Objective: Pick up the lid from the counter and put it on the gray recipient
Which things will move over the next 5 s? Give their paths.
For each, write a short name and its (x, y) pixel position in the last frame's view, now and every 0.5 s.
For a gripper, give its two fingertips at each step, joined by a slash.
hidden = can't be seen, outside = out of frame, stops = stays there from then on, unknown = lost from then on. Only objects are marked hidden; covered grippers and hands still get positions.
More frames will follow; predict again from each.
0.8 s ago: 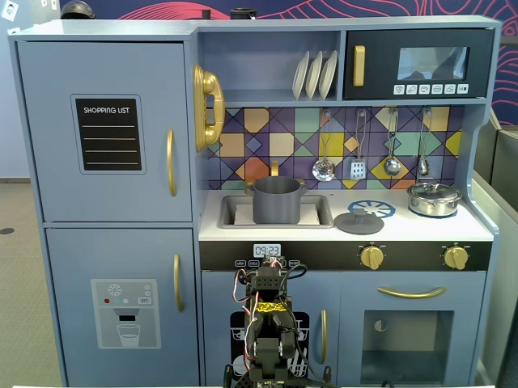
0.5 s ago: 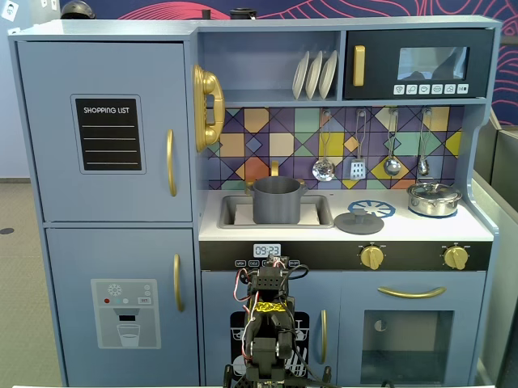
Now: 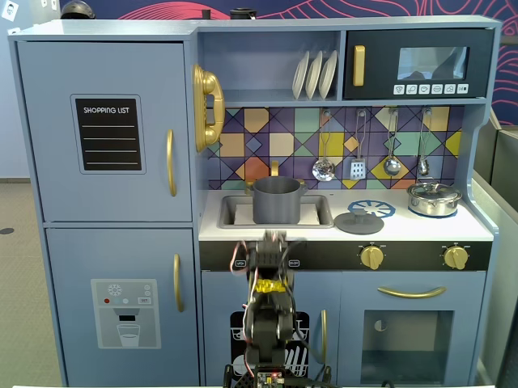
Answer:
gray pot lid: (359, 222) (359, 222) (359, 222) (361, 222) (362, 222) (364, 221) (357, 208) (329, 192) (285, 181) (276, 183) (279, 183)
black robot gripper: (272, 259)/(279, 259) (291, 196)/(303, 195) (325, 213)/(348, 207) (336, 213)/(355, 209) (348, 214)/(362, 211) (357, 215)/(367, 213) (349, 200)/(360, 198) (321, 183)/(332, 182) (279, 172)/(289, 172) (270, 173)/(280, 173) (273, 173)/(284, 173)

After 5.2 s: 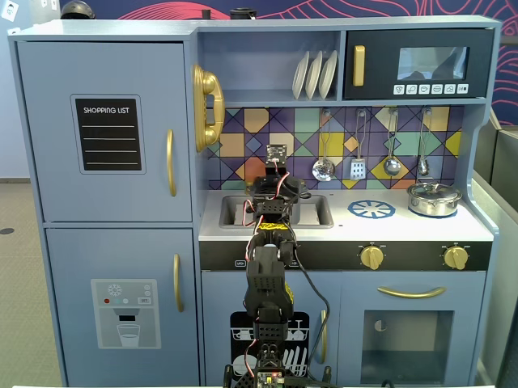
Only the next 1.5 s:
black robot gripper: (274, 174)/(286, 174) (268, 192)/(282, 192) (269, 233)/(280, 233) (271, 275)/(278, 275)

